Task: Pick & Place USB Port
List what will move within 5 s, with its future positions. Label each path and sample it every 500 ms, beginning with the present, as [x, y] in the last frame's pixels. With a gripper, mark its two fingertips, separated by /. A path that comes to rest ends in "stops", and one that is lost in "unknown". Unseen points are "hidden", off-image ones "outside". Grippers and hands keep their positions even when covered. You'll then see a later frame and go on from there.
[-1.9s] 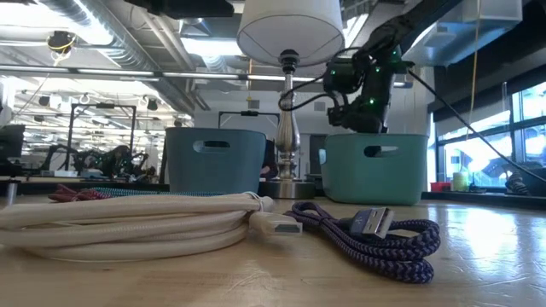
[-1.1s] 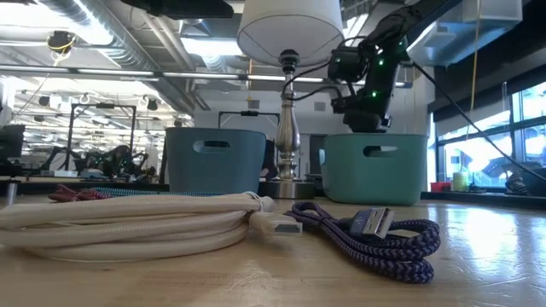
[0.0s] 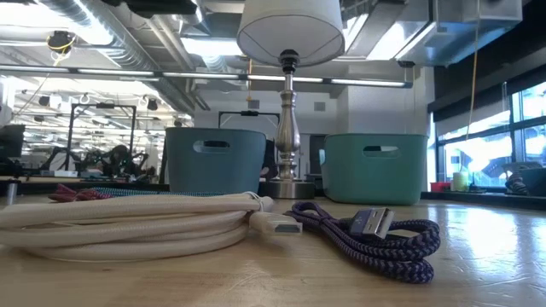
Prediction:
coiled white HDMI cable: [145, 226] [145, 226] [145, 226] [144, 226] [132, 229] [139, 94] hidden hidden hidden hidden hidden
robot's left gripper: [195, 9]/[186, 2] [146, 83]/[123, 64] [141, 180]/[116, 175] [147, 184]/[125, 179] [154, 226]/[134, 227] [192, 93]/[189, 91] outside outside outside outside outside

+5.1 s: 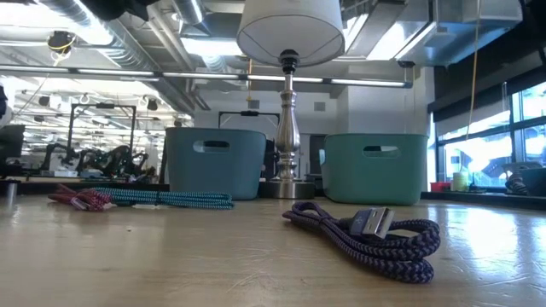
coiled white HDMI cable: hidden hidden [415, 48] [395, 90] [373, 136] [371, 145] hidden hidden hidden hidden hidden
robot's left gripper: outside outside outside outside outside outside outside outside outside [258, 6]/outside [151, 83]/[132, 74]
robot's right gripper: outside [411, 5]/[411, 5] [393, 65]/[393, 65] [361, 95]/[361, 96] [359, 150]/[359, 151] [353, 166]/[354, 166] [350, 173]/[353, 176] [347, 137]/[351, 141] [385, 141]/[387, 145] [406, 99]/[408, 105] [453, 54]/[450, 69]

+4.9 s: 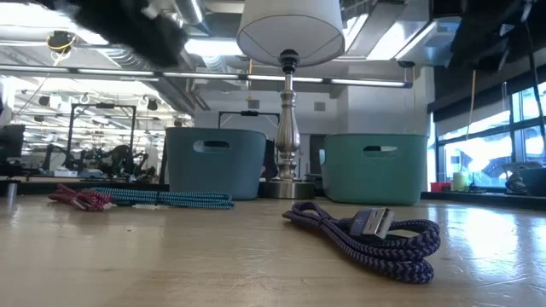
teal braided cable: [160, 199] [160, 199] [167, 199] [181, 172] [215, 70] [224, 95] hidden hidden hidden hidden hidden
robot's left gripper: [176, 64]/[158, 53] [126, 146]/[108, 146] [151, 195]/[137, 201] [150, 200]/[148, 201] [193, 77]/[192, 78] [210, 108]/[210, 109] [210, 152]/[210, 152] [205, 177]/[205, 177] [208, 154]/[210, 157] [189, 120]/[189, 122] [112, 116]/[106, 110]
robot's right gripper: [451, 53]/[450, 67] [438, 40]/[432, 60] outside outside outside outside outside outside stops

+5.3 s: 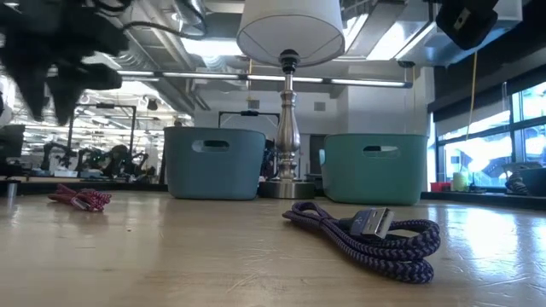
red braided cable: [80, 199] [80, 199] [80, 199] [80, 200] [75, 199] [153, 105] [210, 62] [221, 115] [228, 147] hidden hidden
robot's left gripper: [60, 124]/[37, 119] [102, 150]/[76, 153] [85, 180]/[56, 184] [96, 192]/[69, 195] [78, 208]/[67, 209] [150, 114]/[148, 115] [213, 75]/[213, 75] [225, 131]/[225, 131] [228, 159]/[228, 160] [224, 164]/[224, 164] [223, 185]/[222, 187]

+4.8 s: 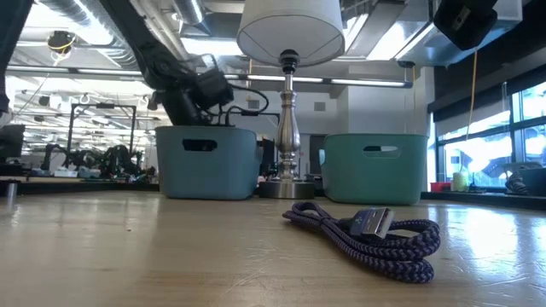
robot's left gripper: [219, 185]/[218, 186] [234, 173]/[228, 181] [229, 145]/[224, 154] [221, 43]/[220, 48] outside outside outside outside outside outside outside
robot's right gripper: outside outside outside outside outside outside outside [513, 144]/[512, 144] outside outside outside

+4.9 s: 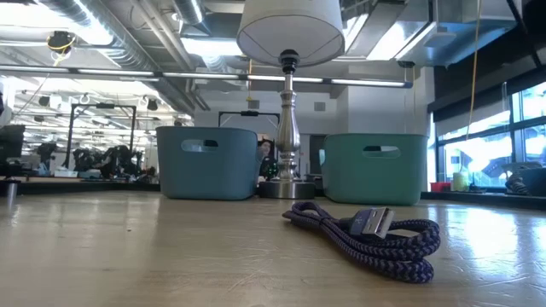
gray cable: hidden hidden hidden hidden hidden [251, 21] [230, 65] hidden hidden hidden hidden
robot's left gripper: outside outside outside outside outside outside [243, 71]/[242, 71] [231, 149]/[231, 149] [222, 175]/[221, 175] [222, 173]/[221, 175] [223, 166]/[220, 173]
robot's right gripper: outside outside outside outside outside outside [420, 30]/[419, 30] [423, 37]/[424, 37] stops

